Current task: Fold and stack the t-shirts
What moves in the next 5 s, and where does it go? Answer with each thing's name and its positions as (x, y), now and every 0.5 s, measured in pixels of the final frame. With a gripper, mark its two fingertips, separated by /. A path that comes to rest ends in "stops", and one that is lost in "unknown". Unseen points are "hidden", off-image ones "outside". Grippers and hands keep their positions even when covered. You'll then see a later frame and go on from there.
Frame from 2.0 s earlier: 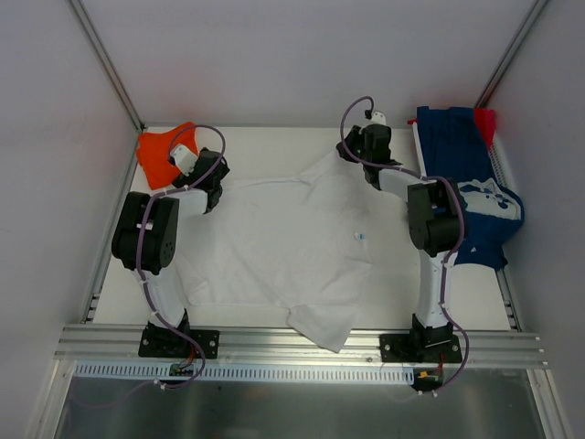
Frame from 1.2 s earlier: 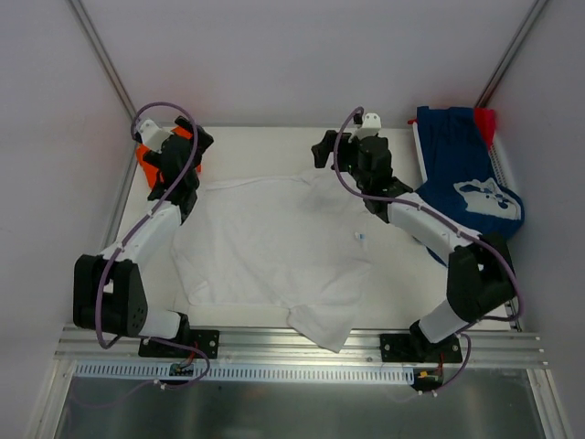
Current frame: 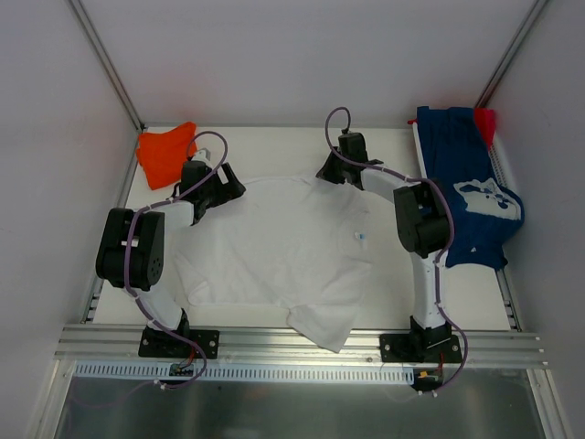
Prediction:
robot's right gripper: (318, 175)/(318, 175) (317, 175)/(317, 175) (323, 184)/(323, 184) (309, 162)/(309, 162) (319, 180)/(319, 180) (316, 177)/(316, 177) (313, 179)/(313, 179) (314, 180)/(314, 180) (316, 184)/(316, 184) (306, 150)/(306, 150) (306, 136)/(326, 146)

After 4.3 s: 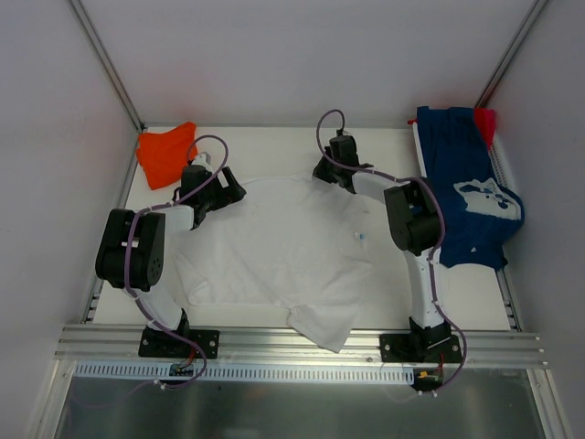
robot's left gripper: (222, 199)/(244, 190) (221, 200)/(244, 191) (222, 200)/(245, 191) (212, 187)/(236, 178) (215, 191)/(238, 182) (216, 184)/(239, 174) (217, 182)/(241, 173) (220, 192)/(245, 184) (220, 186)/(245, 178) (215, 183)/(240, 175) (211, 187)/(238, 179)
robot's right gripper: (313, 172)/(313, 172) (299, 134)/(314, 143) (324, 138)/(347, 148) (386, 200)/(407, 206) (410, 231)/(434, 239) (408, 239)/(435, 247) (410, 242)/(437, 250) (414, 242)/(442, 251) stops

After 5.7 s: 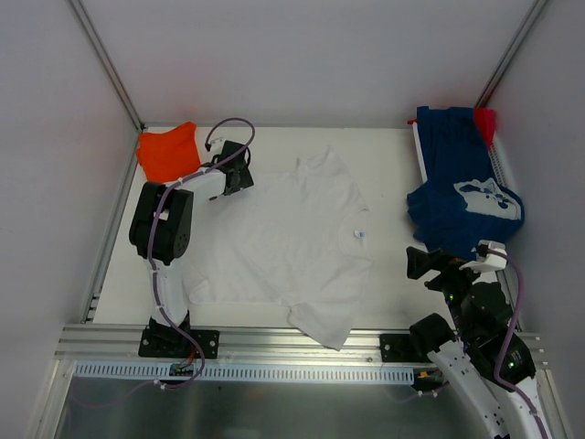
robot's left gripper: (216, 193)/(242, 184) (213, 188)/(238, 178) (216, 180)/(240, 171) (203, 152)/(228, 141) (188, 127)/(217, 114) (197, 250)/(225, 241) (200, 270)/(233, 267) (190, 287)/(221, 289) (182, 288)/(211, 290) (180, 282)/(208, 279) (174, 295)/(204, 281)
robot's right gripper: (411, 247)/(441, 255) (411, 247)/(441, 254) (412, 247)/(442, 254) (411, 247)/(441, 254) (409, 249)/(439, 255) (371, 264)/(396, 272) (359, 276)/(382, 286) (346, 270)/(370, 275) (345, 272)/(368, 275) stops

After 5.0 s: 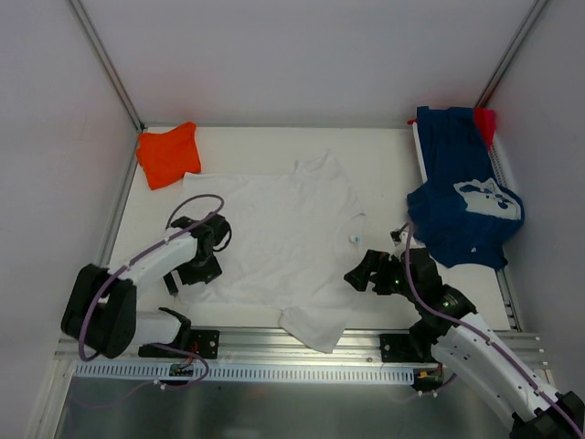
robot's left gripper: (173, 293)/(203, 282) (179, 293)/(207, 277) (186, 292)/(201, 283) (185, 292)/(200, 282) (182, 278)/(199, 268) (186, 277)/(203, 268) (200, 282)/(216, 275) (185, 273)/(203, 266) (188, 284)/(205, 277) (185, 287)/(203, 280) (191, 285)/(195, 283)

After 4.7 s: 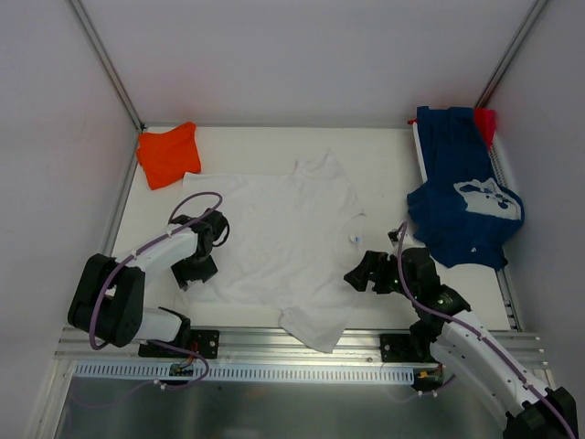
robot's left gripper: (184, 288)/(201, 281) (193, 285)/(193, 285) (195, 278)/(196, 278) (201, 271)/(202, 270) (205, 269)/(206, 269) stops
robot's right gripper: (345, 276)/(368, 276) (345, 277)/(367, 276) (344, 279)/(367, 279) (350, 296)/(375, 301) (323, 312)/(353, 308) (332, 327)/(366, 327) (305, 328)/(338, 328) (312, 340)/(346, 343) (316, 341)/(348, 343) (315, 340)/(345, 342) (304, 341)/(328, 342)

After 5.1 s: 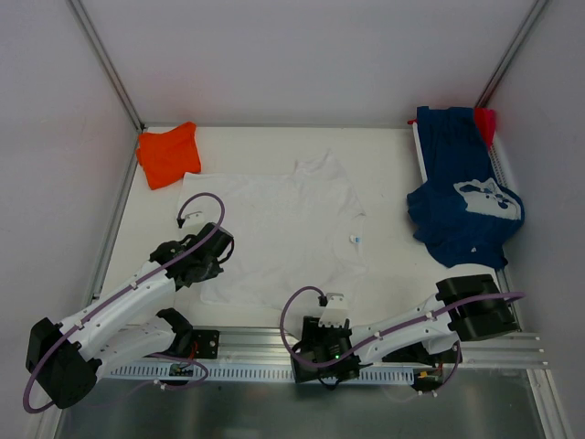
white t-shirt: (275, 244) (275, 244) (275, 244) (275, 242) (275, 235) (274, 228) (273, 224) (272, 221) stops
robot's left gripper: (208, 269)/(209, 269) (209, 269)/(210, 269) (208, 269)/(209, 269) (205, 265)/(205, 265) (196, 259)/(197, 259) (180, 248)/(181, 248) (177, 231)/(178, 230) (176, 227)/(177, 226) (183, 220)/(184, 220) (183, 218)/(183, 218) (168, 226)/(190, 207)
robot's right gripper: (304, 341)/(325, 342) (306, 336)/(306, 336) (309, 331)/(309, 331) (317, 318)/(317, 318) (330, 289)/(330, 289) (349, 257)/(349, 257) (339, 249)/(339, 249) (332, 232)/(332, 232) (335, 228)/(335, 228) (335, 227)/(335, 227) (324, 221)/(350, 223)

